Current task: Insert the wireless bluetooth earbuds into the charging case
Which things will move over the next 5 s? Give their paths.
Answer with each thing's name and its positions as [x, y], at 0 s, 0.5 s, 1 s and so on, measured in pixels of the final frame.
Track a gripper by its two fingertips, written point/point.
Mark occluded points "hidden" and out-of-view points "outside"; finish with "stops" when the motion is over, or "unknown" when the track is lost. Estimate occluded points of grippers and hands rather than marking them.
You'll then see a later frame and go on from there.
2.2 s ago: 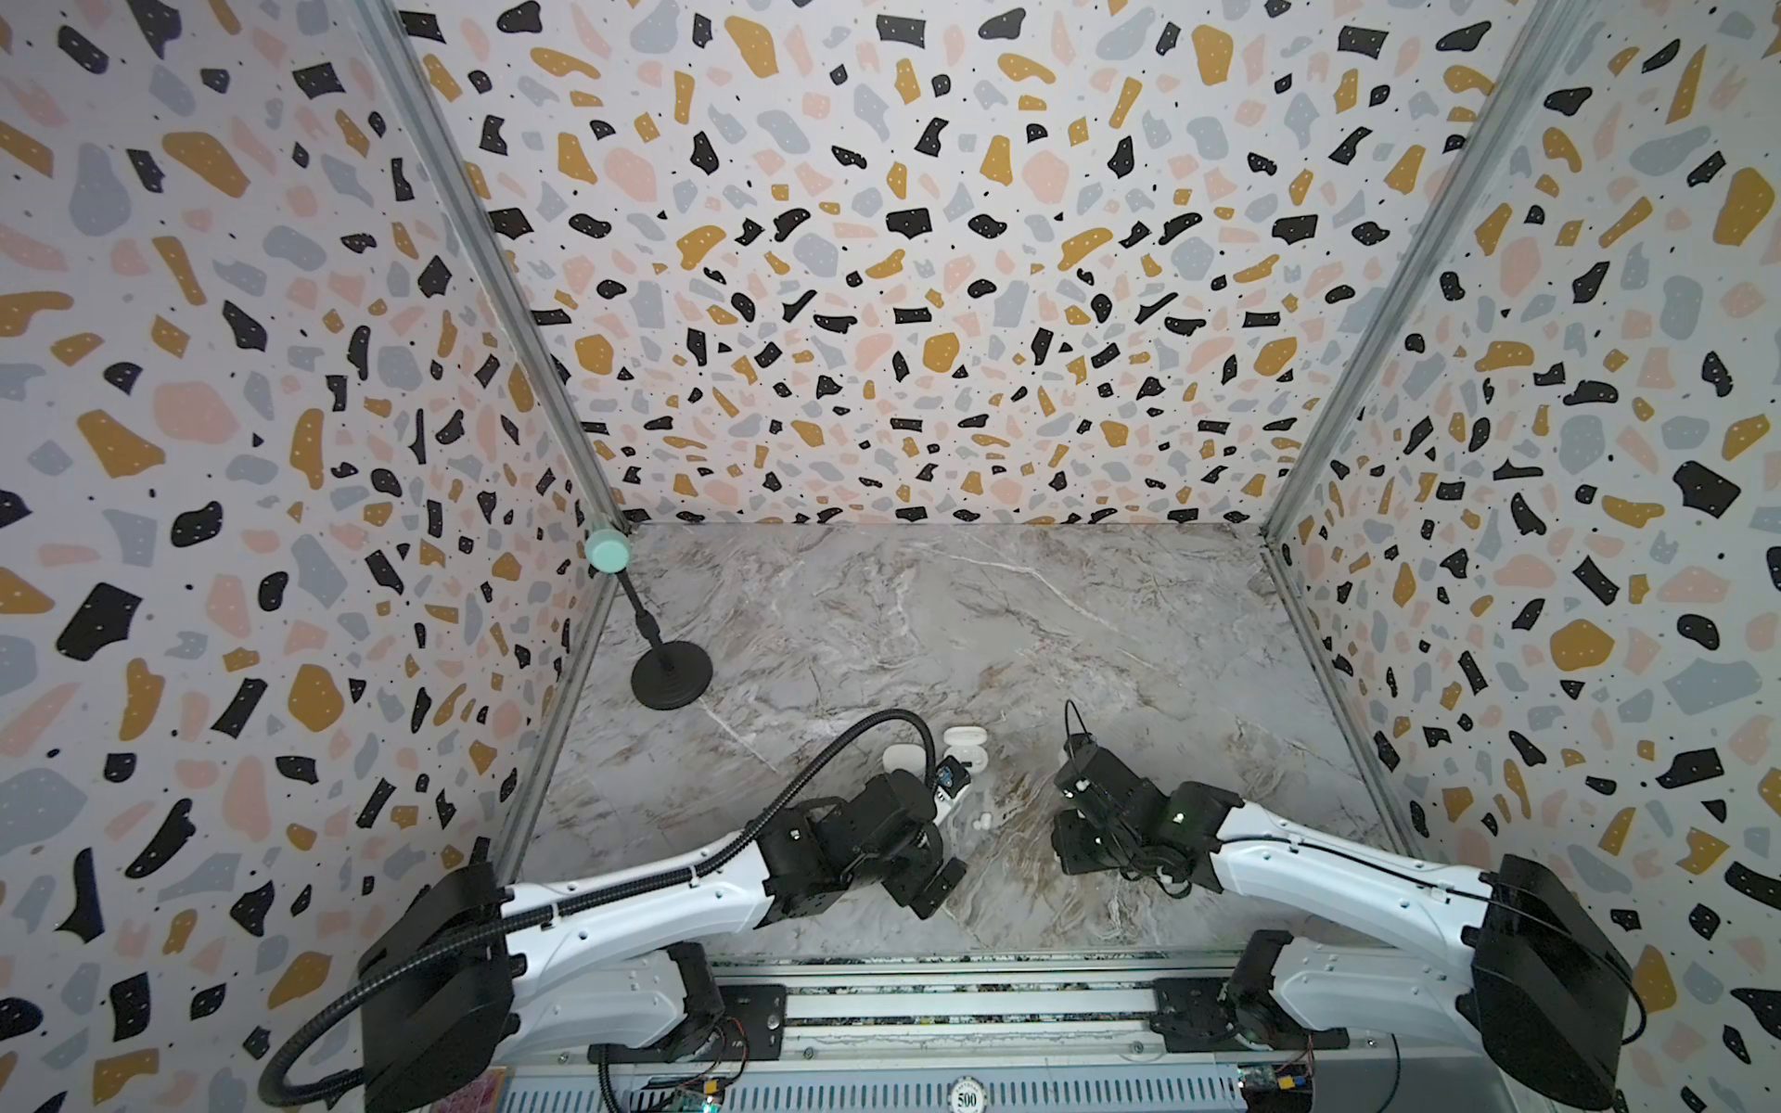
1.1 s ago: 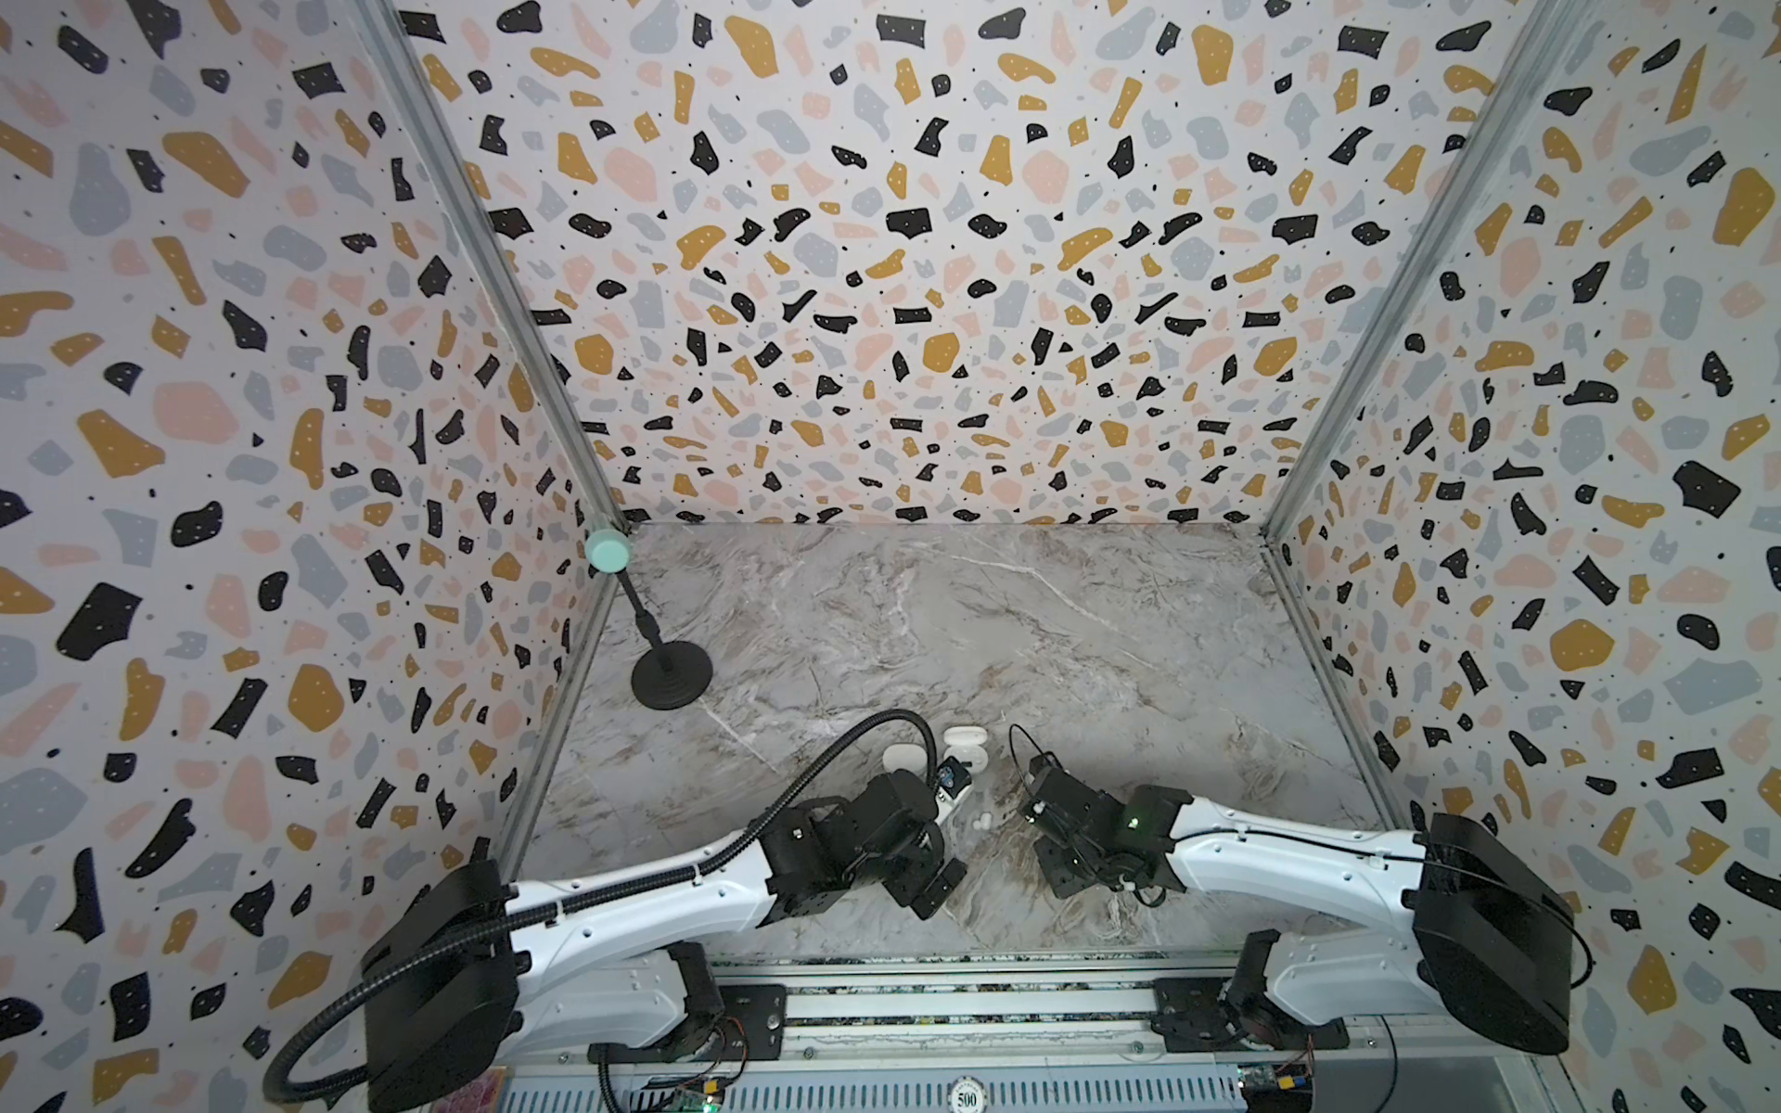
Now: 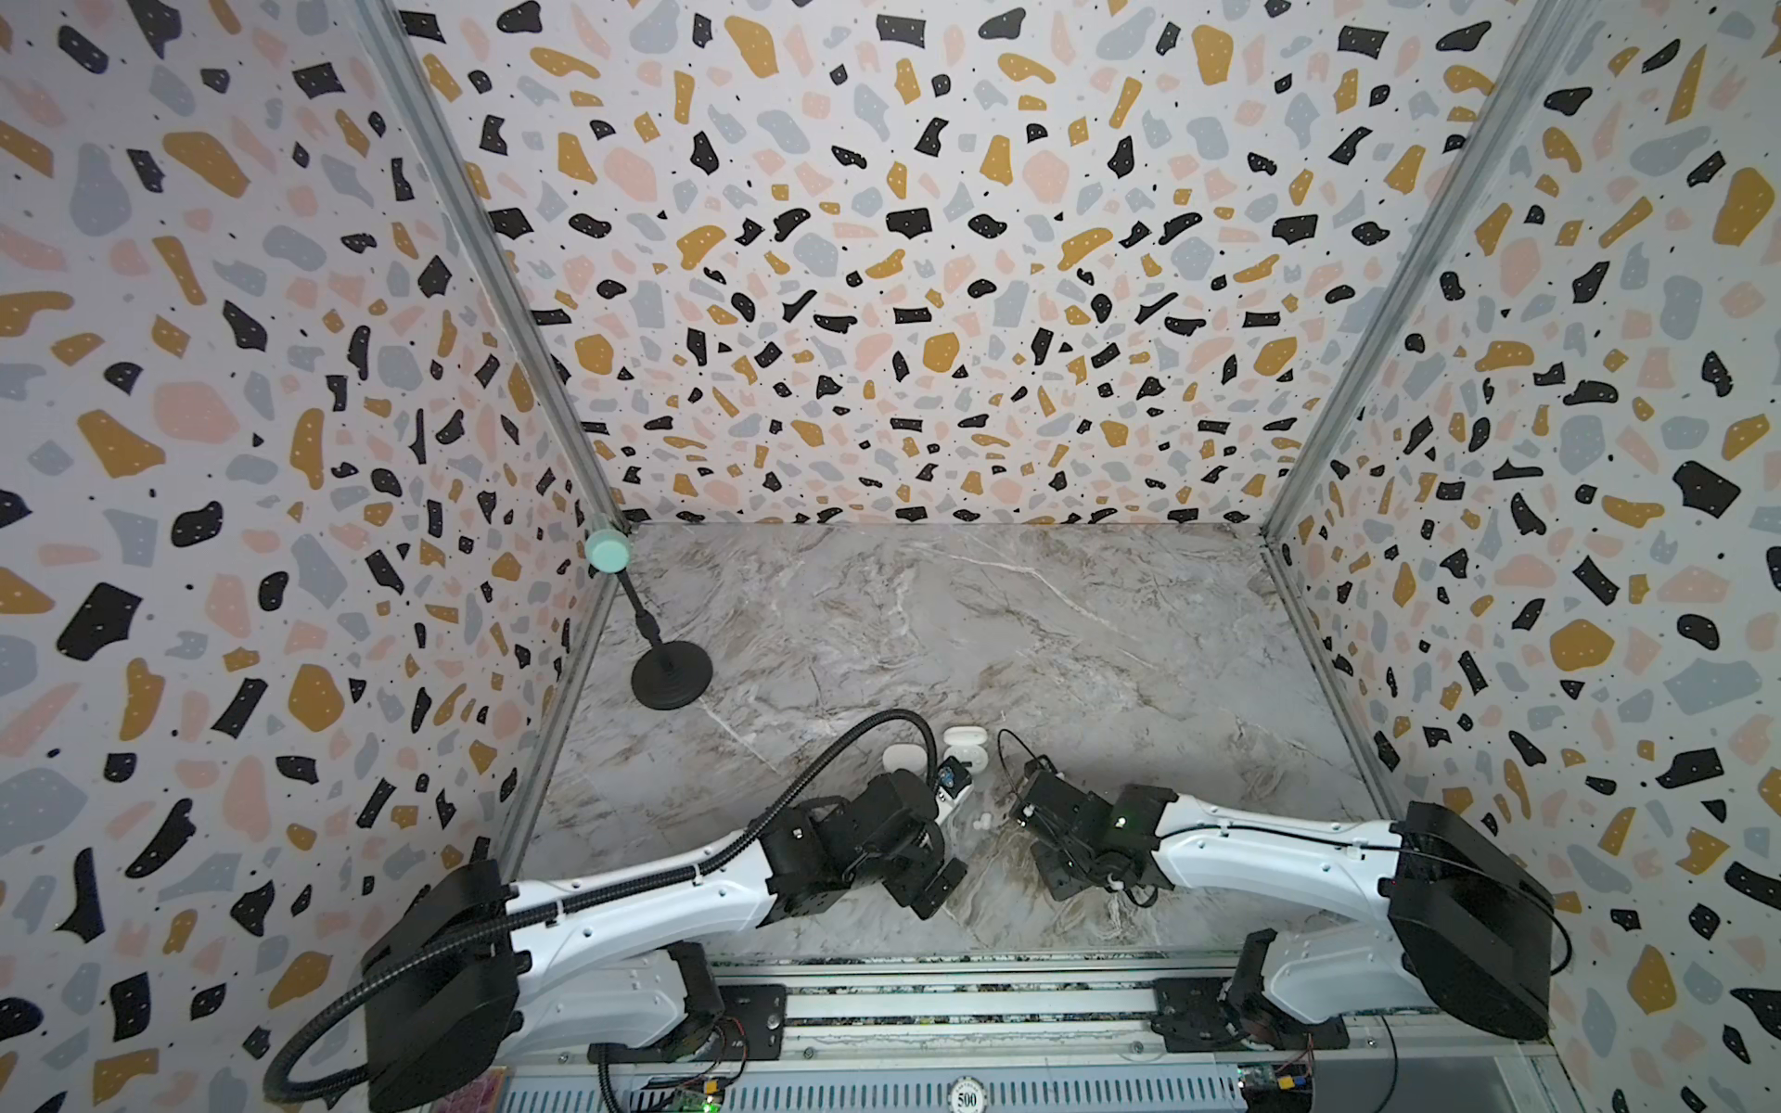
robot's right gripper: [1055, 861]/[1070, 854] [1053, 861]/[1068, 854] [1053, 859]/[1067, 851] [1049, 856]/[1064, 847] [1048, 855]/[1063, 845] [1051, 850]/[1061, 843] [1051, 853]/[1064, 843] [1051, 847]/[1065, 837] [1053, 839]/[1067, 829] [1053, 834]/[1064, 827] [1046, 815]/[1055, 810]

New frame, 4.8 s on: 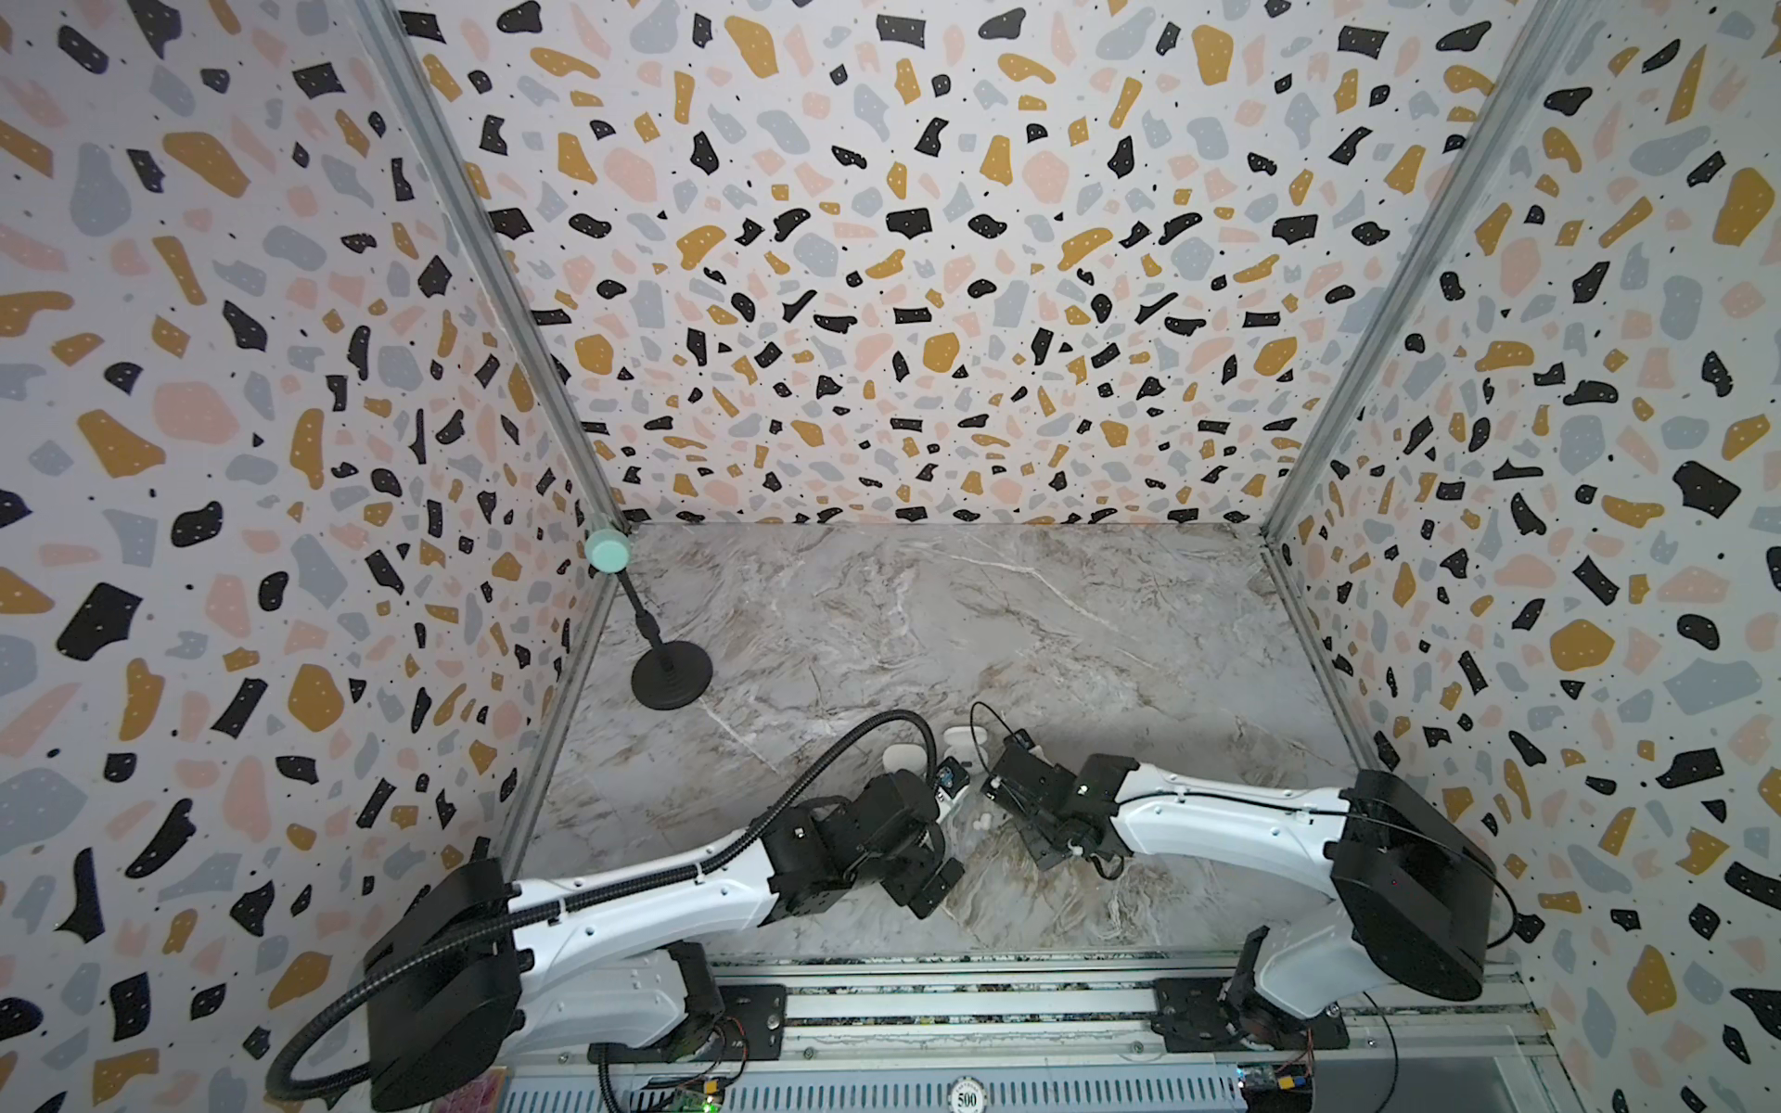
robot's left gripper: [904, 808]/[956, 869] [894, 755]/[956, 814] [875, 750]/[933, 816] [897, 771]/[940, 848] stops
robot's right gripper: [1051, 826]/[1062, 820] [1027, 792]/[1037, 787] [996, 762]/[1005, 756] [984, 756]/[992, 750] [981, 757]/[989, 751] [973, 755]/[981, 749] stops

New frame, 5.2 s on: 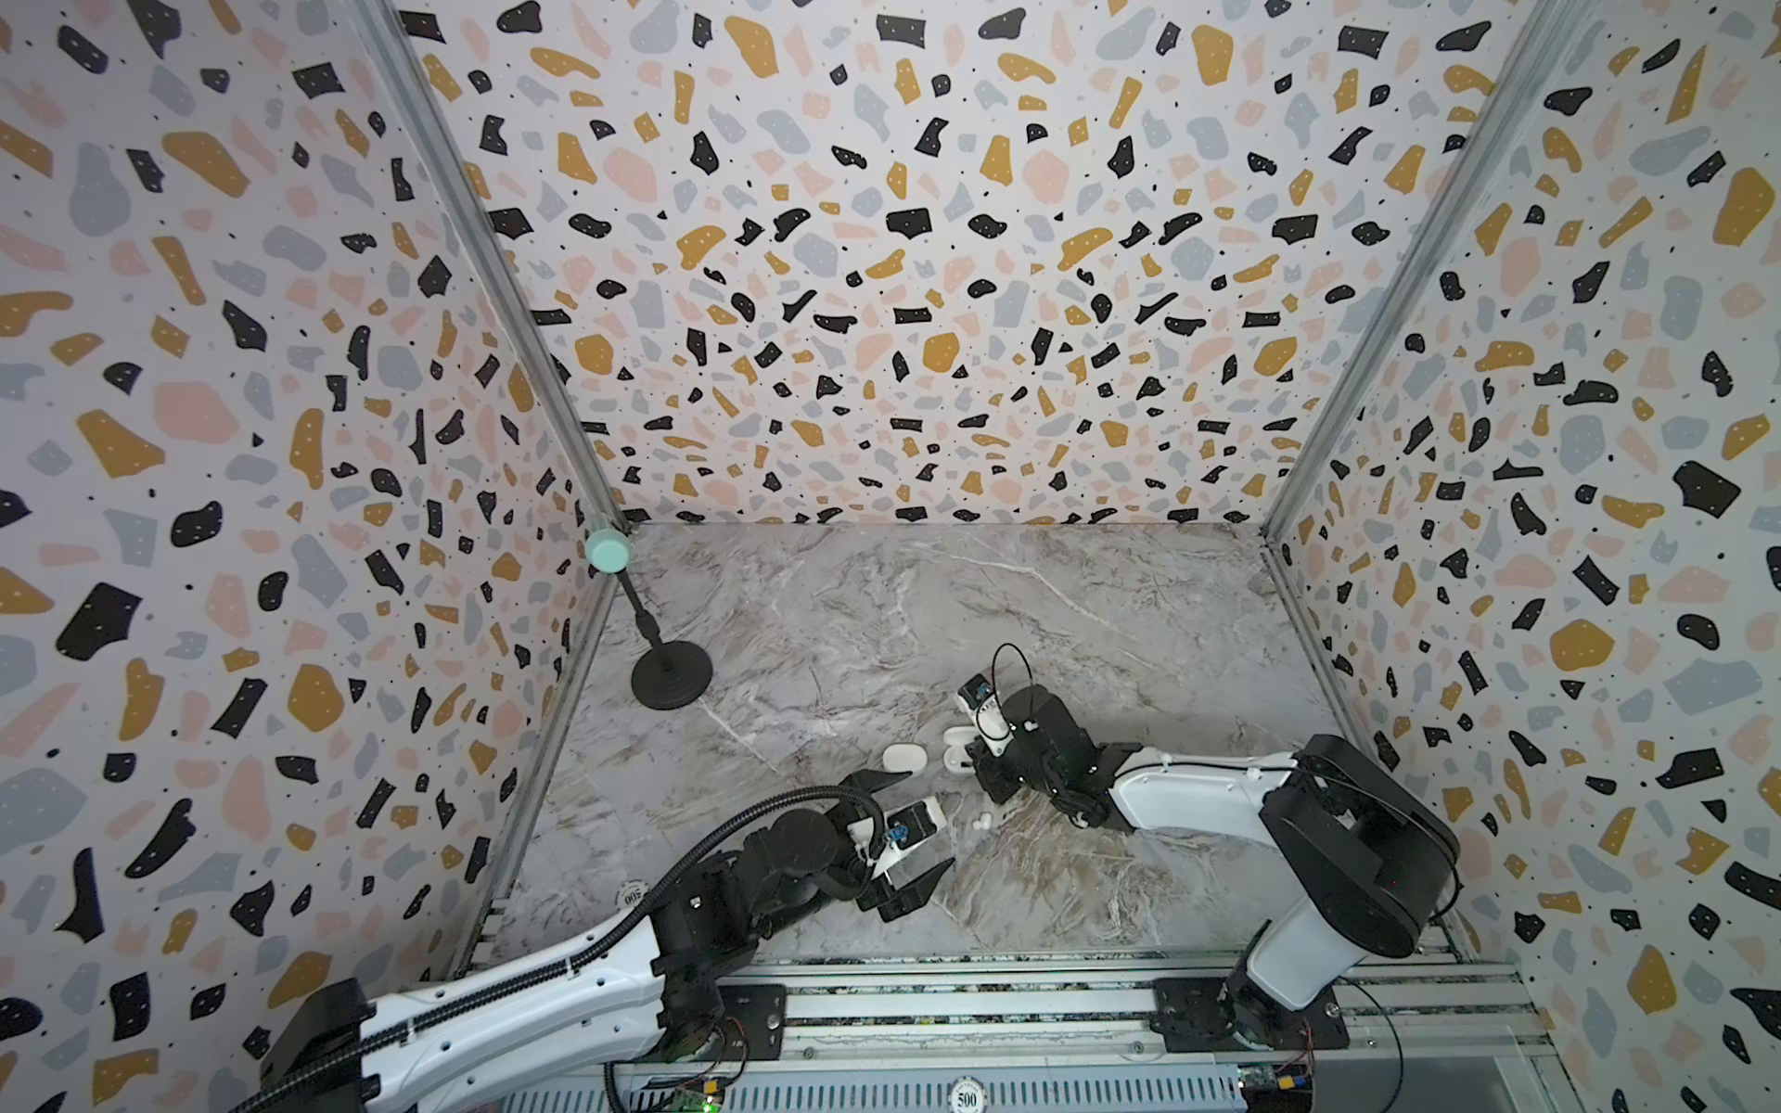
robot's left gripper: [910, 776]/[950, 858] [910, 777]/[949, 859] [910, 777]/[949, 860] [910, 778]/[949, 860] [910, 778]/[949, 860] [911, 778]/[949, 861] [904, 758]/[956, 831] [893, 789]/[956, 835] [853, 797]/[922, 826] stops
robot's right gripper: [969, 749]/[976, 743] [969, 753]/[977, 747] [970, 755]/[977, 748] [968, 758]/[980, 748] [967, 761]/[982, 748] [959, 746]/[987, 722] [978, 783]/[1029, 755] [1006, 814]/[1050, 813] [983, 813]/[1019, 812] [985, 819]/[1013, 819] [985, 826]/[1012, 825]

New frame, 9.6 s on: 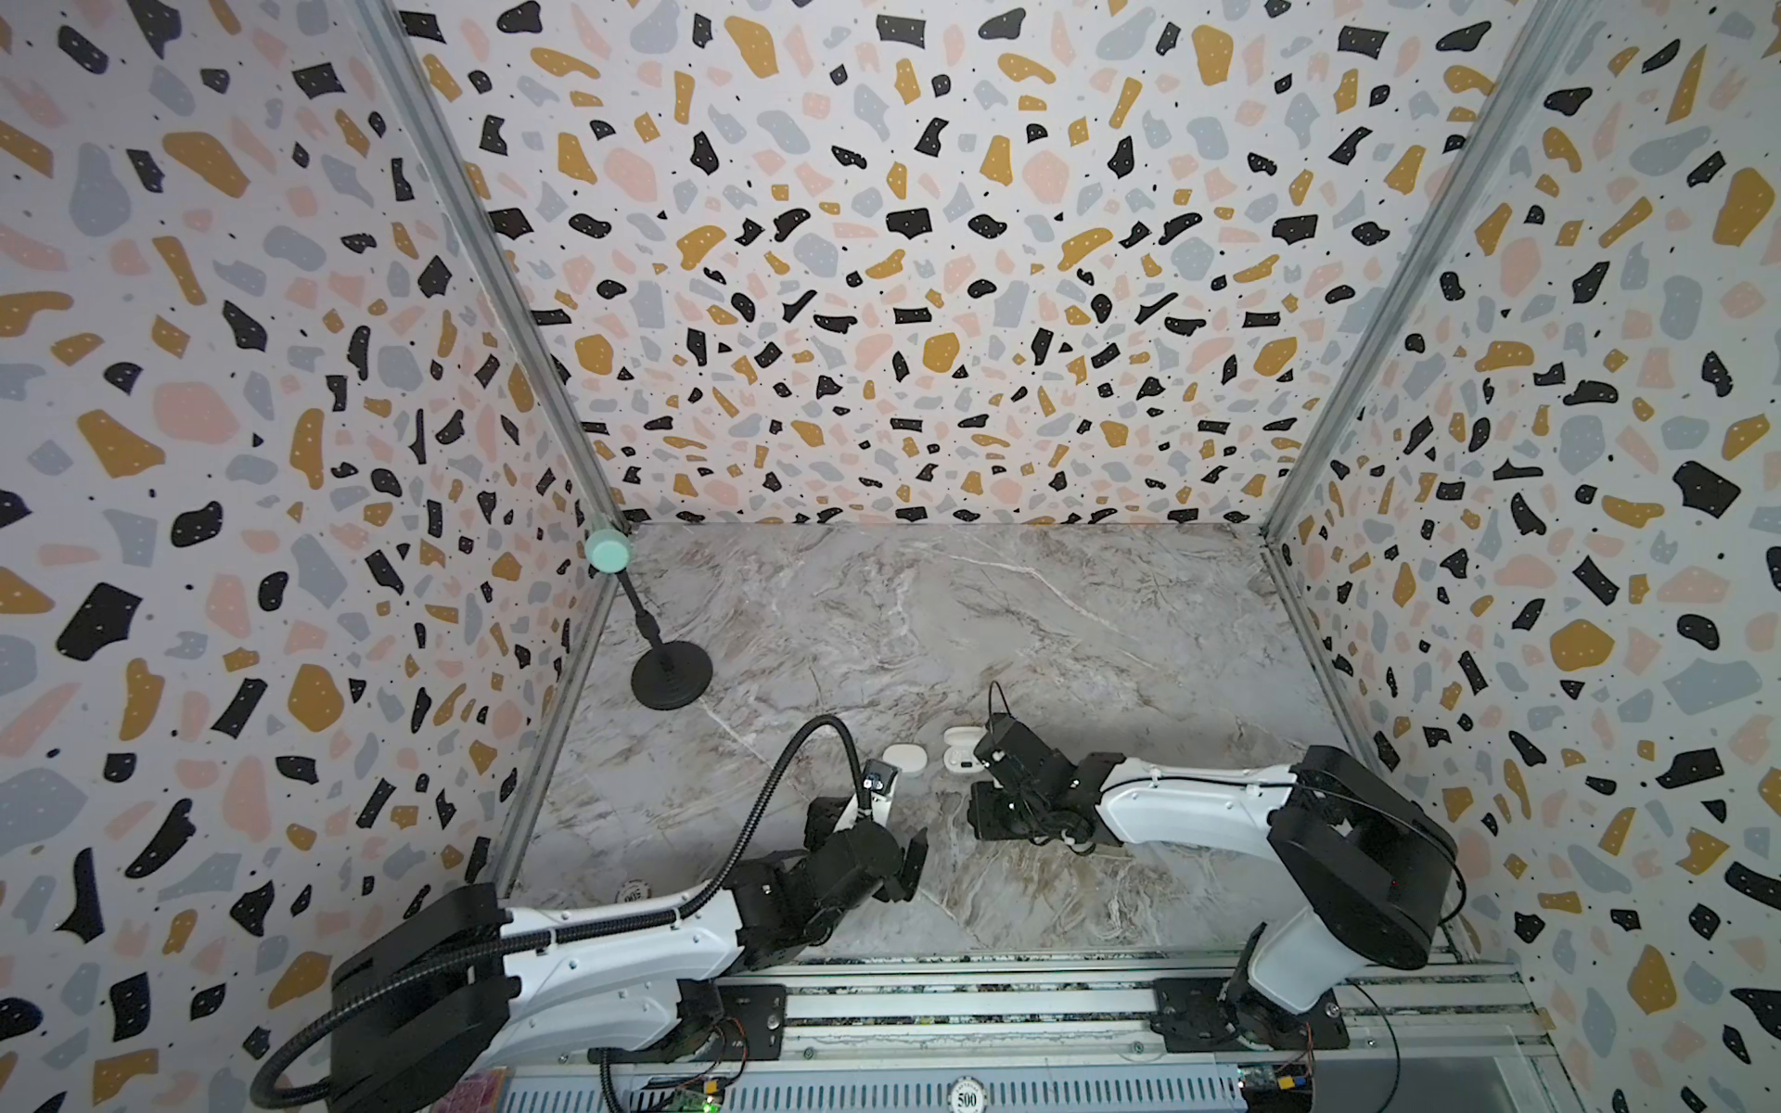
robot's left gripper: [853, 802]/[922, 832] [854, 801]/[923, 831] [854, 801]/[924, 831] [854, 801]/[924, 830] [854, 801]/[924, 830] [854, 801]/[924, 830] [860, 792]/[930, 820] [859, 728]/[936, 765] [837, 747]/[900, 809] [869, 764]/[919, 837] [857, 754]/[912, 824]
robot's right gripper: [969, 817]/[984, 816] [962, 815]/[977, 814] [959, 815]/[973, 814] [957, 813]/[970, 812] [953, 811]/[968, 809] [954, 809]/[967, 807] [958, 807]/[969, 806] [963, 783]/[974, 782] [969, 760]/[981, 760] [959, 740]/[970, 741] [955, 730]/[966, 732]

